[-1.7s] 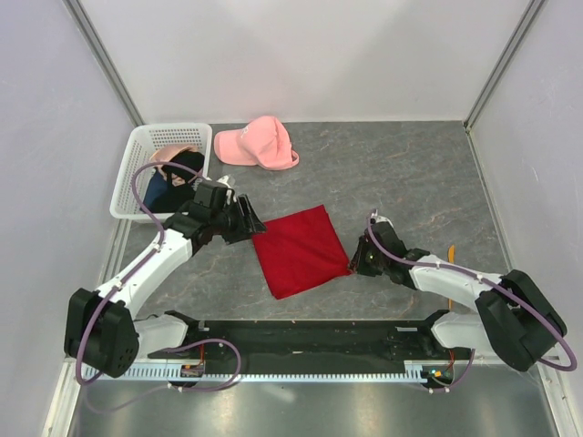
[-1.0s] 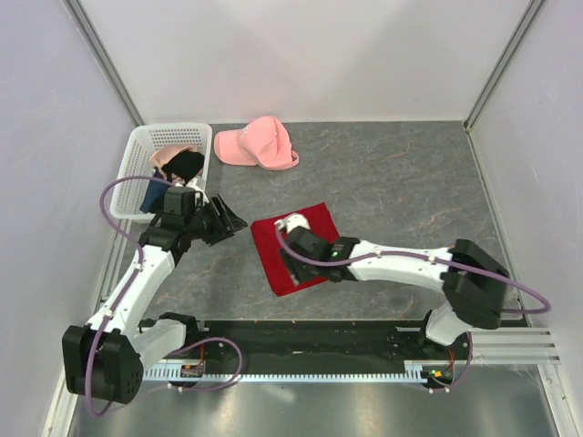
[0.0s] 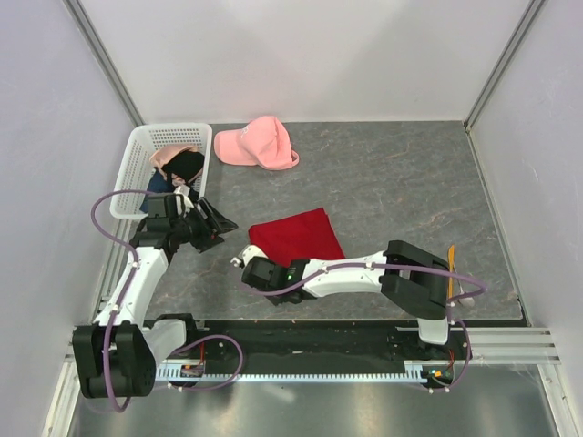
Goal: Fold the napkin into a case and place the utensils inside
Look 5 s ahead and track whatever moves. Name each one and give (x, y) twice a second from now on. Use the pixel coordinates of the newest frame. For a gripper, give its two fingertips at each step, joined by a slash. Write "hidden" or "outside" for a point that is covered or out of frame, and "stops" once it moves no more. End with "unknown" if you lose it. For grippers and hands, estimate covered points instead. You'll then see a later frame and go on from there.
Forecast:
red napkin: (299, 254) (300, 251) (303, 249) (309, 248) (310, 248) (299, 255) (306, 257) (310, 264) stops
robot's left gripper: (223, 238)/(236, 226) (243, 246)/(258, 234) (245, 246)/(260, 233) (247, 248)/(260, 237) (256, 242)/(265, 235) (254, 240)/(254, 240) (263, 231)/(263, 231) (264, 229)/(272, 227) (249, 235)/(267, 228) (258, 261)/(271, 243) (263, 262)/(273, 245)
robot's right gripper: (275, 290)/(275, 290) (281, 280)/(281, 280) (293, 276)/(293, 276) (297, 269)/(297, 269) (299, 272)/(299, 272) (301, 292)/(301, 292) (299, 295)/(299, 295) (298, 300)/(298, 300) (291, 295)/(291, 295) (289, 290)/(289, 290) (290, 290)/(290, 290)

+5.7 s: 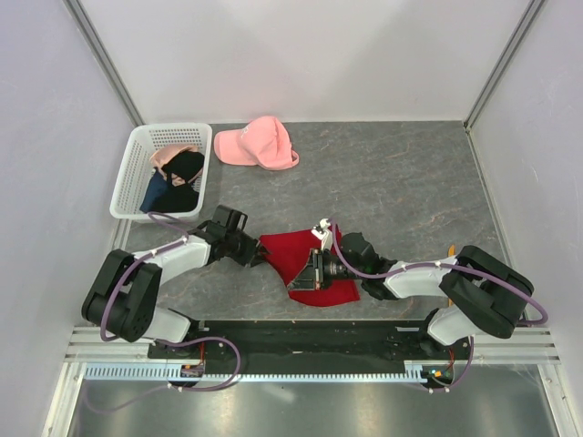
red napkin: (312, 267) (307, 271) (305, 273) (310, 272) (315, 271) (316, 272) (317, 274) (319, 276) (320, 277) (319, 278) (313, 269)
robot's left gripper: (268, 258)/(270, 254) (266, 256)/(266, 256) (263, 260)/(263, 260) (270, 255)/(270, 255) (296, 243)/(296, 243) (297, 244)/(297, 244) (308, 246)/(308, 246) (314, 247)/(314, 247) (313, 249)/(313, 249) (310, 249)/(310, 249) (280, 251)/(288, 247)
robot's right gripper: (289, 288)/(289, 288) (286, 284)/(290, 284) (286, 246)/(286, 246) (285, 250)/(285, 250) (287, 249)/(287, 249) (300, 251)/(300, 251) (301, 258)/(301, 258) (318, 248)/(318, 248) (318, 238)/(324, 239) (322, 254)/(323, 254) (319, 252)/(319, 252)

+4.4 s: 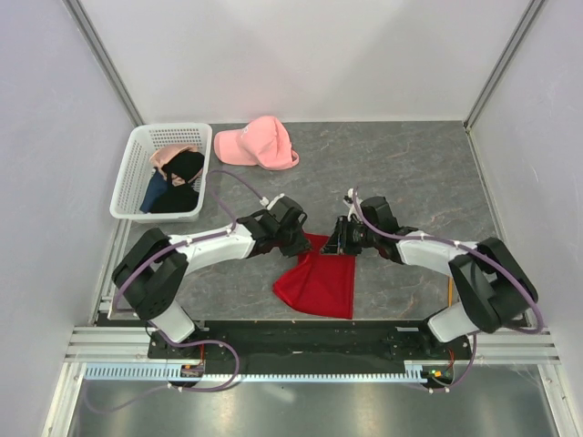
red napkin: (320, 279) (314, 270) (310, 267) (310, 266) (310, 266) (308, 269) (309, 268) (314, 267) (320, 266) stops
robot's left gripper: (311, 248)/(311, 248) (287, 250)/(291, 248) (243, 248)/(261, 239) (220, 241)/(235, 226) (219, 244)/(232, 228) (217, 245)/(229, 228) (227, 256)/(239, 237) (246, 259)/(259, 241) (258, 254)/(273, 238) (269, 243)/(282, 230) (267, 240)/(267, 240)
robot's right gripper: (321, 252)/(324, 252) (319, 253)/(319, 253) (313, 237)/(314, 237) (274, 282)/(289, 270) (266, 301)/(277, 289) (270, 310)/(280, 299) (275, 297)/(275, 297) (288, 290)/(288, 290) (296, 283)/(296, 283) (299, 281)/(299, 281) (302, 288)/(302, 288)

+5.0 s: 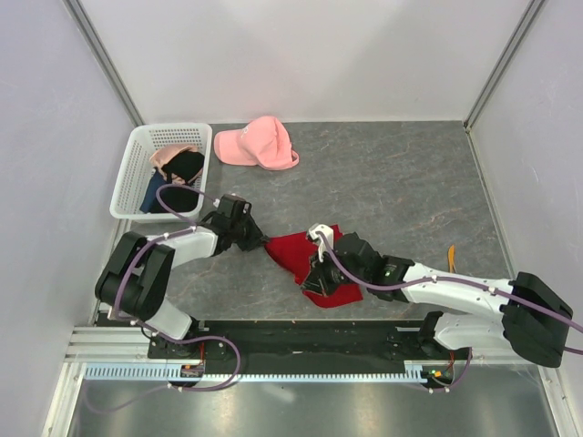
red napkin: (320, 265) (294, 274) (301, 279) (306, 280) (311, 280) (311, 280) (315, 278) stops
robot's left gripper: (268, 240)/(268, 240) (239, 252)/(239, 252) (256, 247)/(256, 247) (270, 243)/(270, 243) (275, 239)/(275, 239) (277, 238)/(277, 238) (287, 240)/(287, 240) (299, 237)/(299, 237) (302, 238)/(303, 238) (298, 241)/(308, 239) (293, 230)/(305, 226)
robot's right gripper: (302, 287)/(302, 287) (286, 314)/(286, 314) (296, 314)/(296, 314) (304, 321)/(304, 321) (315, 311)/(320, 308) (322, 258)/(322, 258) (316, 246)/(316, 246) (313, 242)/(313, 242) (313, 241)/(313, 241) (318, 240)/(318, 240) (320, 252)/(324, 252)

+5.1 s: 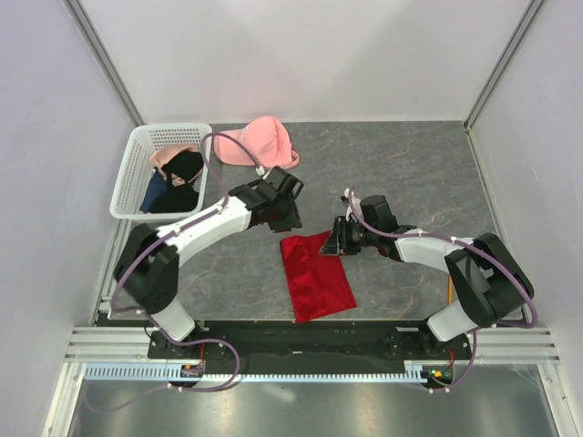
red napkin: (317, 276) (317, 276) (312, 262) stops
robot's left gripper: (292, 228)/(301, 226) (291, 265)/(291, 265) (287, 239)/(288, 239) (313, 274)/(321, 276) (314, 292)/(322, 296) (307, 292)/(313, 295) (310, 292)/(310, 292) (313, 290)/(313, 290) (319, 290)/(319, 290) (321, 290)/(321, 290) (310, 284)/(319, 286)
robot's right gripper: (320, 252)/(324, 252) (320, 253)/(320, 253) (313, 238)/(313, 238) (314, 264)/(317, 264) (320, 283)/(320, 283) (319, 282)/(319, 282) (317, 283)/(317, 283) (318, 291)/(318, 291) (320, 290)/(320, 290) (324, 286)/(324, 286) (325, 286)/(325, 286)

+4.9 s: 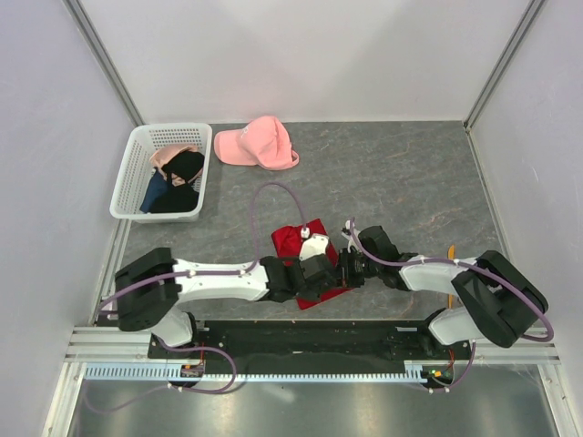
red napkin: (312, 263) (313, 263) (313, 263) (313, 263) (314, 261) (317, 258) (318, 257) (318, 257) (316, 257) (318, 256) (322, 253)
robot's left gripper: (311, 287)/(320, 289) (289, 268)/(292, 268) (295, 271)/(296, 271) (285, 228)/(285, 228) (296, 227)/(296, 227) (302, 222)/(302, 222) stops
robot's right gripper: (325, 286)/(325, 286) (322, 288)/(322, 288) (316, 295)/(316, 295) (310, 294)/(310, 294) (312, 297)/(312, 297) (316, 292)/(316, 292) (320, 275)/(325, 273) (320, 282)/(324, 280) (317, 283)/(319, 282) (325, 277)/(325, 277) (332, 278)/(332, 278)

